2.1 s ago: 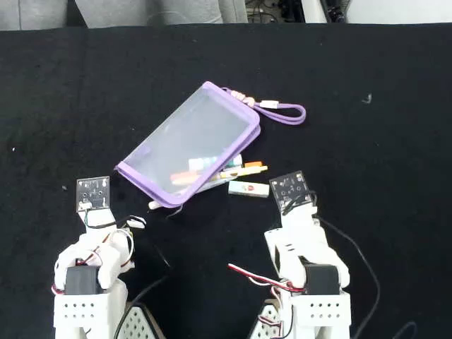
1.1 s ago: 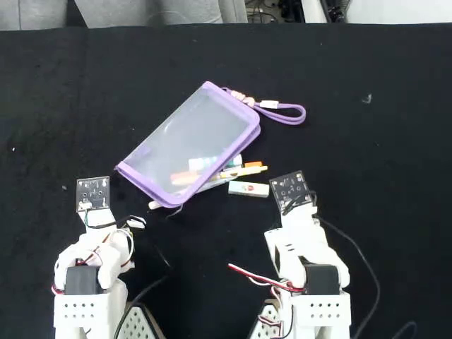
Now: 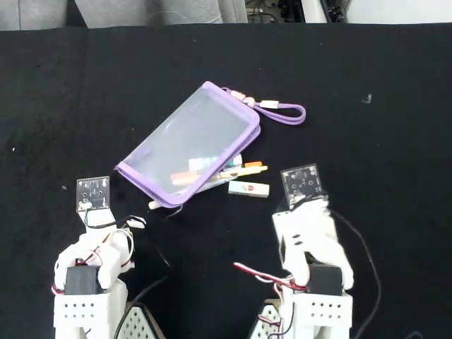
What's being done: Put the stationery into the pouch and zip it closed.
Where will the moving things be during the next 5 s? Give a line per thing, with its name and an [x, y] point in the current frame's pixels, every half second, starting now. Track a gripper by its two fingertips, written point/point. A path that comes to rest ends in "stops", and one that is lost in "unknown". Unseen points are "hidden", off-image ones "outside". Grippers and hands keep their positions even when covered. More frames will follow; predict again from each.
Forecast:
purple mesh zip pouch: [189, 145] [189, 145] [189, 145] [189, 145] [189, 145] [189, 145] [189, 145] [189, 145] [189, 145] [195, 145] [201, 145]
right gripper: [287, 194]/[299, 191] [309, 163]/[339, 160] [297, 126]/[326, 129] [284, 88]/[314, 97] [246, 95]/[277, 101] [275, 105]/[303, 116] [294, 109]/[318, 123] [297, 113]/[314, 121] [301, 116]/[309, 119] [324, 126]/[329, 125] [351, 136]/[355, 134]

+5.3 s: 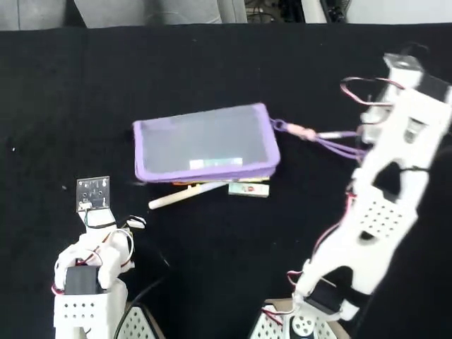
purple mesh zip pouch: [206, 145] [217, 148] [217, 148] [217, 148] [217, 148] [217, 148] [224, 137] [225, 116] [210, 107] [196, 154] [189, 169]
right gripper: [367, 143]/[370, 139] [376, 172]/[382, 161] [343, 148]/[354, 132] [309, 153]/[323, 137] [311, 158]/[324, 144] [314, 154]/[320, 147] [313, 118]/[317, 113] [295, 73]/[299, 67] [252, 56]/[256, 49] [212, 123]/[213, 116] [225, 162]/[227, 155]

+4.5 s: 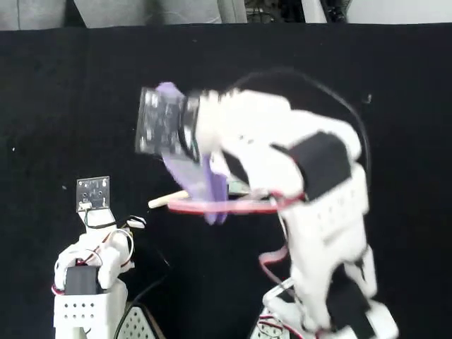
purple mesh zip pouch: [196, 154] [189, 169] [206, 192] [201, 193] [196, 194] [221, 144] [246, 93] [225, 97] [192, 113] [186, 120] [197, 140]
right gripper: [212, 123]/[213, 116] [225, 162]/[227, 155] [225, 130]/[227, 122] [208, 145]/[211, 137] [192, 160]/[195, 152] [215, 93]/[218, 86] [238, 27]/[242, 20] [218, 39]/[222, 32] [188, 71]/[191, 64] [176, 86]/[179, 79] [199, 103]/[202, 96]

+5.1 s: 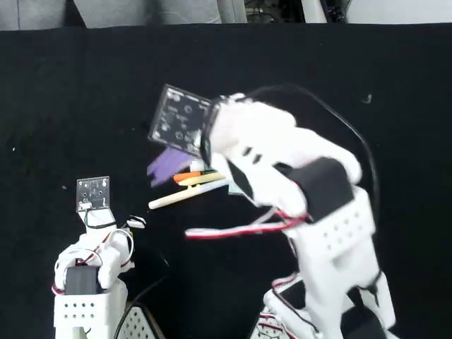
purple mesh zip pouch: [205, 148] [277, 121] [325, 76] [284, 76] [242, 97] [201, 119] [200, 76] [177, 71] [186, 66] [243, 61] [301, 56]
right gripper: [213, 107]/[217, 100] [309, 55]/[315, 49] [357, 34]/[362, 28] [296, 51]/[301, 45] [220, 80]/[225, 74] [163, 90]/[167, 85] [187, 18]/[193, 14] [206, 9]/[212, 6] [233, 3]/[238, 1] [270, 2]/[276, 0] [308, 2]/[314, 0]

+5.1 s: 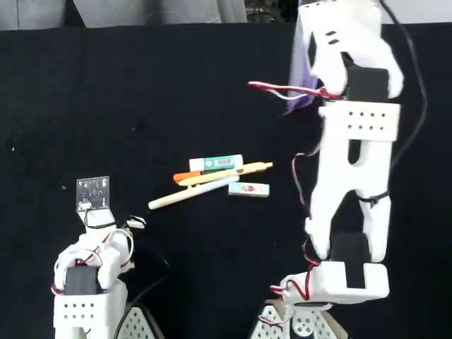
purple mesh zip pouch: [312, 55] [266, 69] [264, 93] [231, 122] [226, 137] [223, 148] [225, 150] [227, 152] [239, 154] [262, 150] [277, 150]
left gripper: [105, 218]/[110, 218] [105, 218]/[110, 218] [105, 218]/[110, 218] [109, 216]/[115, 216] [133, 206]/[138, 207] [153, 189]/[158, 190] [163, 163]/[169, 165] [169, 150]/[174, 153] [158, 149]/[163, 152] [125, 143]/[130, 144] [116, 142]/[121, 142]
right gripper: [316, 1]/[322, 0] [258, 32]/[264, 28] [240, 75]/[246, 71] [219, 118]/[224, 113] [186, 131]/[191, 126] [167, 140]/[171, 135] [169, 142]/[173, 137] [182, 158]/[186, 152] [221, 187]/[225, 182] [273, 204]/[278, 200] [306, 224]/[310, 220]

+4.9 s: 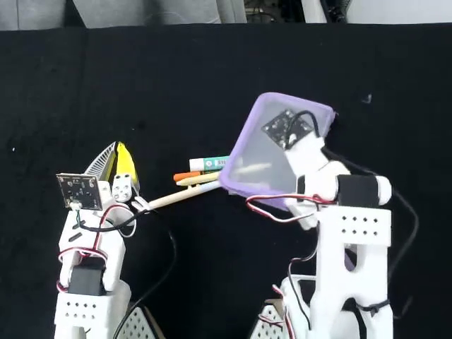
purple mesh zip pouch: [277, 150] [278, 150] [278, 150] [282, 157] [295, 167] [300, 172] [300, 172] [309, 177] [318, 183] [321, 180] [331, 163]
left gripper: [115, 142]/[120, 142] [120, 143]/[125, 143] [121, 146]/[126, 147] [149, 150]/[154, 151] [164, 149]/[169, 150] [174, 141]/[179, 143] [226, 135]/[232, 137] [261, 136]/[266, 138] [295, 137]/[300, 140] [297, 134]/[303, 135] [285, 134]/[292, 136]
right gripper: [308, 222]/[312, 218] [299, 232]/[304, 227] [291, 235]/[298, 229] [320, 245]/[325, 240] [347, 259]/[352, 255] [353, 267]/[357, 263] [352, 267]/[357, 263] [343, 271]/[347, 267] [334, 275]/[338, 271] [339, 269]/[344, 264] [369, 239]/[374, 234]

